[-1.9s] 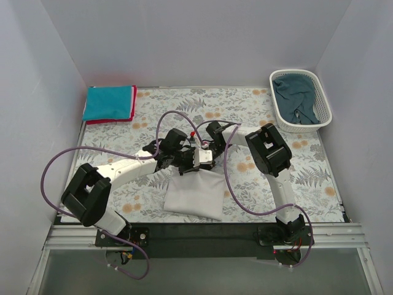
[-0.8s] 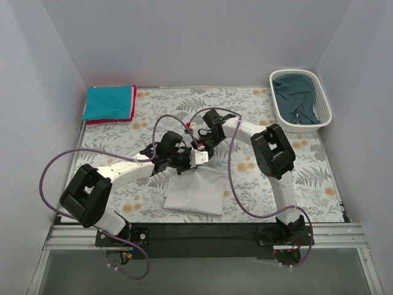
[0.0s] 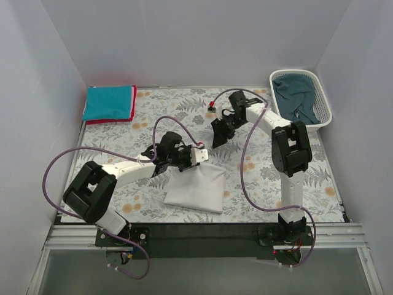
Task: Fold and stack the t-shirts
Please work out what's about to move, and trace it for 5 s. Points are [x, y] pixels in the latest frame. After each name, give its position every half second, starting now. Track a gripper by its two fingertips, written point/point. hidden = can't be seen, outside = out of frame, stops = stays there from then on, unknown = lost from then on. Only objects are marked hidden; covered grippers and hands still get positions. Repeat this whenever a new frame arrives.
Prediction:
folded white t-shirt: [196, 187] [196, 187] [195, 186] [195, 186] [196, 186] [196, 182] [196, 175] stops
robot's left gripper: [198, 160]/[198, 164] [178, 146]/[184, 152] [172, 162]/[180, 164] [174, 164]/[179, 165] [176, 164]/[177, 164] [173, 159]/[173, 159] [171, 152]/[173, 152] [165, 154]/[171, 155] [169, 167]/[172, 167] [170, 169]/[173, 169] [172, 169]/[172, 169]
robot's right gripper: [213, 147]/[216, 143] [226, 158]/[229, 155] [223, 168]/[227, 165] [221, 173]/[224, 170] [224, 172]/[224, 172] [227, 163]/[227, 163] [225, 156]/[226, 155] [224, 155]/[231, 151] [224, 169]/[229, 168] [222, 171]/[227, 170] [223, 171]/[224, 171]

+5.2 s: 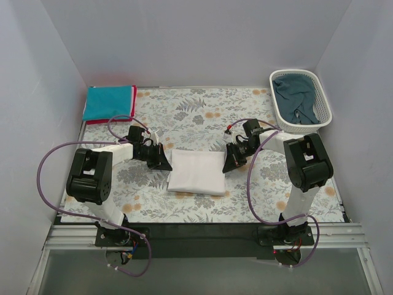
folded white t-shirt: [197, 172] [197, 171] [198, 167] [198, 159] [197, 160] [197, 160] [197, 160] [198, 160] [200, 157] stops
robot's left gripper: [172, 169]/[172, 169] [168, 169]/[169, 169] [171, 166]/[172, 166] [164, 152]/[170, 149] [190, 170]/[196, 164] [183, 176]/[189, 167] [182, 144]/[188, 138] [181, 143]/[186, 136] [152, 121]/[161, 116] [130, 144]/[141, 132] [131, 153]/[141, 139]
robot's right gripper: [223, 171]/[223, 171] [224, 171]/[224, 171] [222, 166]/[222, 166] [220, 149]/[229, 145] [203, 165]/[208, 167] [206, 171]/[211, 176] [206, 154]/[211, 153] [209, 140]/[214, 141] [209, 120]/[219, 110] [178, 169]/[180, 158] [176, 178]/[177, 168]

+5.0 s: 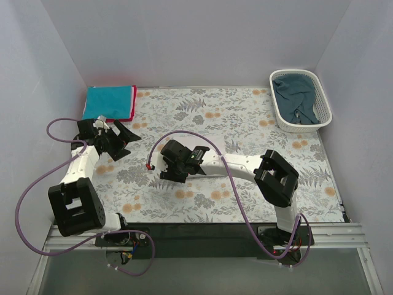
folded white t-shirt: [200, 157] [200, 157] [199, 157] [197, 157] [193, 157] [189, 156] [185, 154] [175, 136] [156, 106] [143, 100] [136, 96]
robot's left gripper: [130, 152]/[140, 138] [134, 160]/[143, 145] [153, 167]/[162, 151] [169, 164]/[177, 149] [173, 159]/[179, 147] [176, 155]/[180, 148] [174, 149]/[175, 148] [161, 124]/[163, 123] [139, 92]/[140, 92] [133, 83]/[134, 84] [130, 79]/[132, 79]
robot's right gripper: [176, 179]/[177, 168] [178, 180]/[179, 174] [180, 172]/[180, 172] [176, 166]/[176, 166] [175, 164]/[175, 164] [172, 161]/[172, 161] [170, 166]/[175, 153] [194, 152]/[204, 136] [203, 158]/[213, 142] stops

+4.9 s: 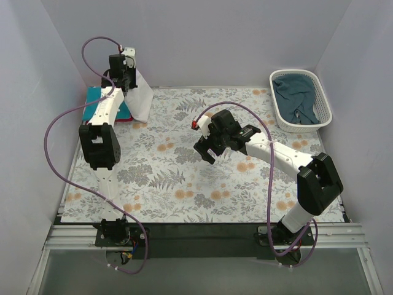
folded white t-shirt: [138, 98] [132, 91] [130, 86] [122, 87] [118, 94] [115, 98] [113, 98] [109, 99] stops
robot's left gripper: [131, 81]/[133, 81] [128, 72]/[129, 72] [123, 70]/[125, 71] [113, 71]/[115, 71] [105, 79]/[107, 79] [98, 84]/[99, 84] [93, 90]/[95, 91] [79, 81]/[90, 84] [81, 94]/[85, 95] [83, 115]/[86, 115] [62, 92]/[85, 92]
robot's right gripper: [203, 158]/[214, 142] [203, 158]/[214, 142] [203, 158]/[214, 142] [203, 159]/[213, 144] [203, 161]/[213, 146] [203, 162]/[213, 147] [202, 163]/[213, 147] [203, 163]/[213, 147] [207, 156]/[218, 142] [211, 157]/[222, 144] [240, 139]/[256, 128]

